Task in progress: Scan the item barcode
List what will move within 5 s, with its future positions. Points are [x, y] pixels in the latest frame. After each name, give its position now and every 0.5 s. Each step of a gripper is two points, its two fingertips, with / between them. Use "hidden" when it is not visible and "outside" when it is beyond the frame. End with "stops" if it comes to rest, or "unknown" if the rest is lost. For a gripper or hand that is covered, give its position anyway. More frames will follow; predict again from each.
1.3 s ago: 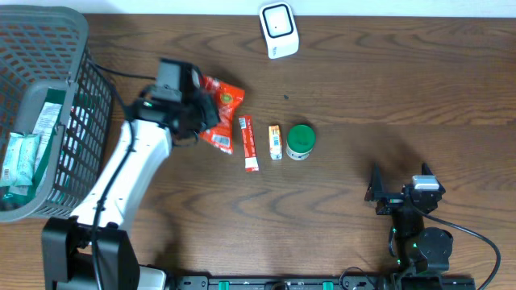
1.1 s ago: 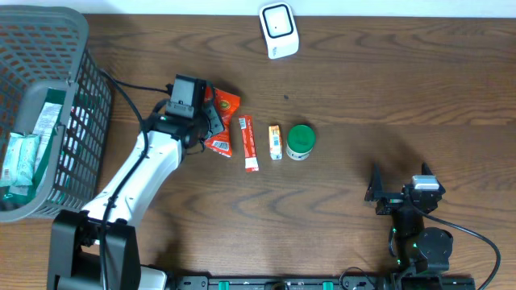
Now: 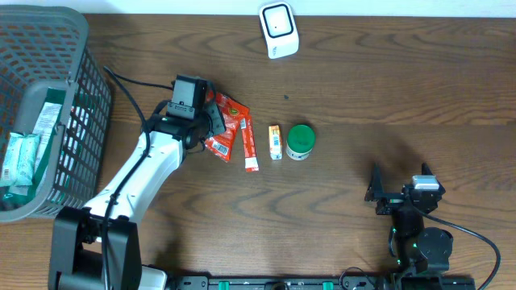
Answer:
red snack pouch: [222, 126] [221, 126] [221, 127] [221, 127] [221, 127] [221, 127] [221, 127] [226, 129] [234, 130] [240, 130] [240, 130]
red stick sachet: [248, 143] [248, 143] [248, 143] [248, 143] [248, 143] [248, 143] [248, 143] [249, 143] [257, 142] [265, 140] [265, 140]
robot's left gripper: [212, 120]/[214, 119] [214, 138]/[216, 137] [210, 121]/[220, 119] [195, 123]/[201, 122] [199, 143]/[205, 142] [198, 120]/[203, 119] [188, 125]/[194, 124] [202, 133]/[207, 132] [210, 137]/[216, 137] [213, 133]/[221, 133] [173, 80]/[199, 78]

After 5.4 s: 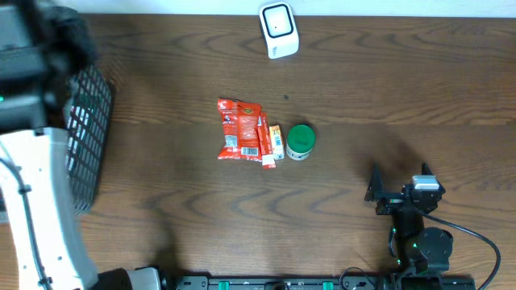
light teal packet: hidden hidden [20, 160] [20, 160] [20, 160] [20, 160] [19, 158] hidden hidden [154, 124] [190, 138]
robot's left gripper: [35, 53]/[67, 36] outside/[11, 113] [2, 156]/[35, 141] [8, 162]/[41, 149] [11, 162]/[38, 151] [17, 158]/[39, 148] [22, 151]/[29, 148] outside [10, 77]/[13, 76] [161, 110]/[163, 109] [195, 136]/[198, 136]

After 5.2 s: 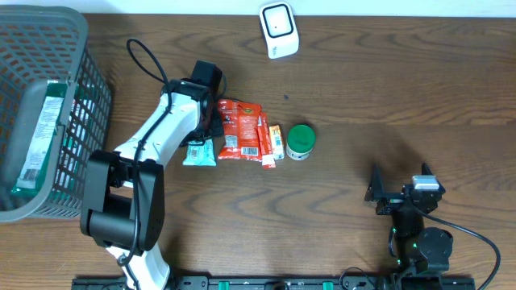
robot's left gripper: [187, 139]/[211, 133] [198, 123]/[199, 123] [203, 136]/[207, 136] [204, 141]/[208, 141] [200, 129]/[204, 129] [200, 136]/[204, 136] [186, 127]/[212, 127] [28, 62]/[77, 43] outside/[17, 98] [28, 140]/[66, 124] [47, 147]/[82, 134]

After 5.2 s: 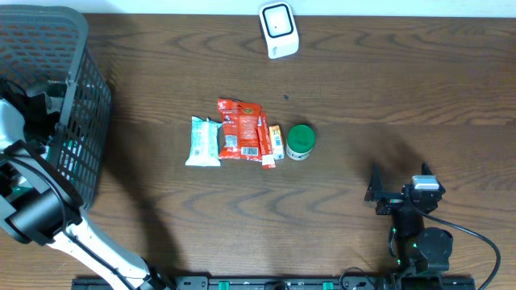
robot's left gripper: [47, 146]/[82, 134] [45, 131]/[80, 119] [51, 139]/[86, 128] [57, 138]/[69, 134] [34, 133]/[71, 120] [58, 138]/[94, 131] [57, 136]/[80, 132] [52, 137]/[85, 130] [50, 135]/[83, 127] [44, 133]/[80, 124] [49, 140]/[75, 133]

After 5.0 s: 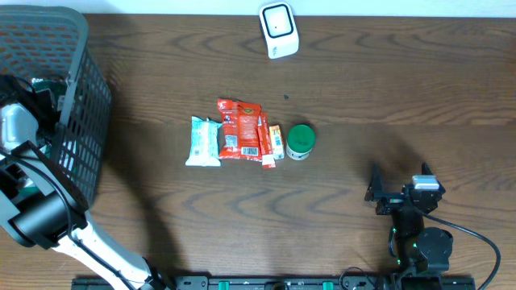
green 3M glove package: [40, 138] [36, 135] [2, 117] [71, 78] [170, 75] [229, 84] [274, 80] [316, 80] [362, 101] [368, 120] [355, 129]
robot's left gripper: [49, 140]/[75, 133] [50, 128]/[52, 128] outside [30, 39]/[33, 39] [176, 76]/[179, 76] [220, 82]/[222, 82] [266, 76]/[269, 76] [307, 77]/[310, 77] [360, 108]/[362, 108] [363, 125]/[371, 126] [359, 115]/[390, 122]
robot's right gripper: [376, 165]/[420, 164] [376, 165]/[420, 164] [376, 165]/[420, 164] [376, 165]/[420, 164] [376, 165]/[420, 164] [376, 165]/[420, 164] [376, 165]/[420, 164] [386, 159]/[434, 157] [435, 134]/[500, 137] [417, 118]/[477, 120] [416, 117]/[475, 119]

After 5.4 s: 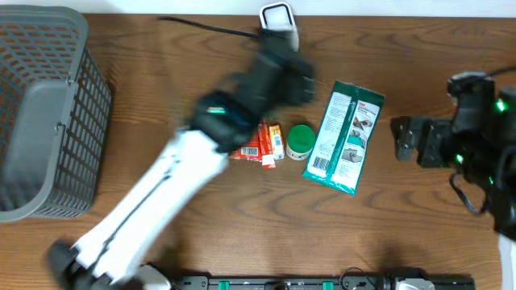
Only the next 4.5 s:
robot's left gripper: [271, 70]/[306, 70] [98, 80]/[136, 68] [13, 73]/[52, 54] [43, 82]/[85, 65] [46, 85]/[88, 68] stops
robot's right gripper: [392, 120]/[444, 121] [380, 124]/[416, 127] [368, 119]/[405, 123] [371, 117]/[408, 124] [333, 123]/[369, 123] [290, 126]/[329, 127] [287, 130]/[325, 137] [285, 130]/[322, 140] [287, 140]/[317, 148] [291, 141]/[317, 145]

